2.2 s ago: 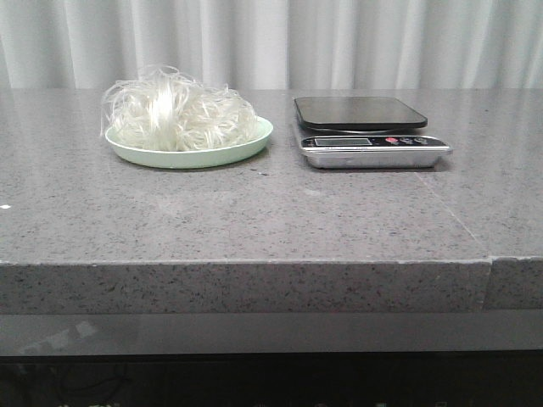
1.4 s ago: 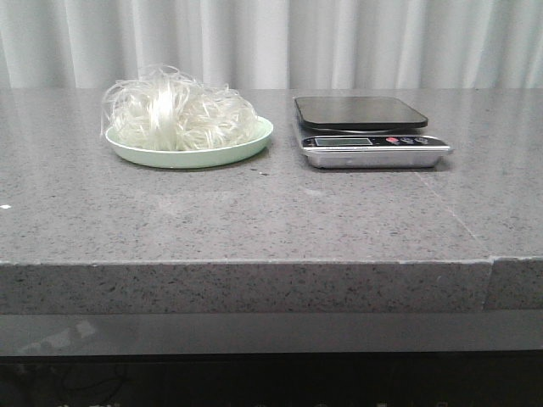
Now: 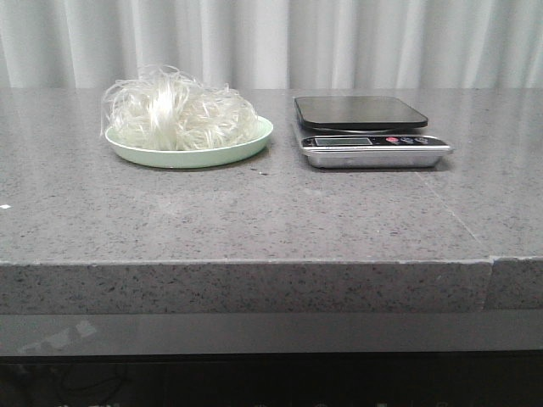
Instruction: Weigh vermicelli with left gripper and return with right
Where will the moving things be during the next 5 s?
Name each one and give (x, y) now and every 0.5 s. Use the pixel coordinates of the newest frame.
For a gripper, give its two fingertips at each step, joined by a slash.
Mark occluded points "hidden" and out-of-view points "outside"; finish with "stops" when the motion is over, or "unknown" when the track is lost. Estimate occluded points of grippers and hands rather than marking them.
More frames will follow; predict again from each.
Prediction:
white vermicelli bundle: (178, 115) (178, 115) (178, 115) (178, 115) (178, 115) (179, 117) (181, 90) (201, 42) (278, 61) (354, 79) (353, 80)
left gripper: outside outside outside outside (149, 90)/(199, 98) (152, 98)/(189, 108) (154, 103)/(183, 114) outside outside (327, 42)/(369, 50) outside

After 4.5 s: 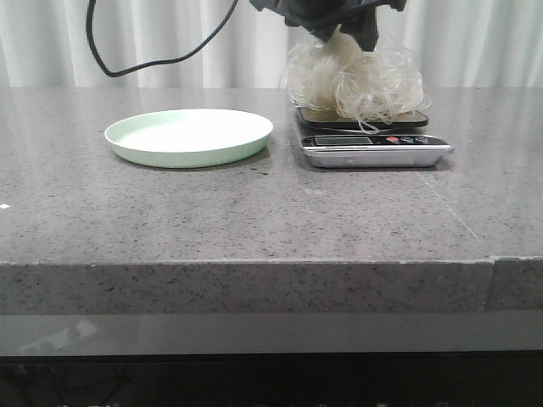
white vermicelli bundle: (354, 79) (353, 80) (351, 80) (351, 81) (351, 81) (351, 81) (351, 81) (351, 82) (351, 79) (311, 46) (224, 25)
right gripper: outside outside outside outside outside outside outside (314, 56)/(353, 53) (324, 54)/(352, 50) (327, 42)/(354, 36) outside

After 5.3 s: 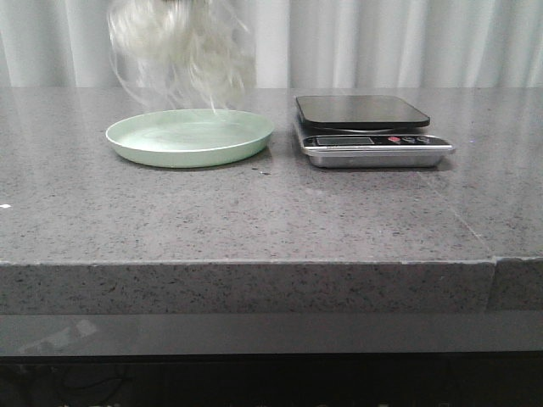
white vermicelli bundle: (182, 47) (177, 103) (176, 114) stops

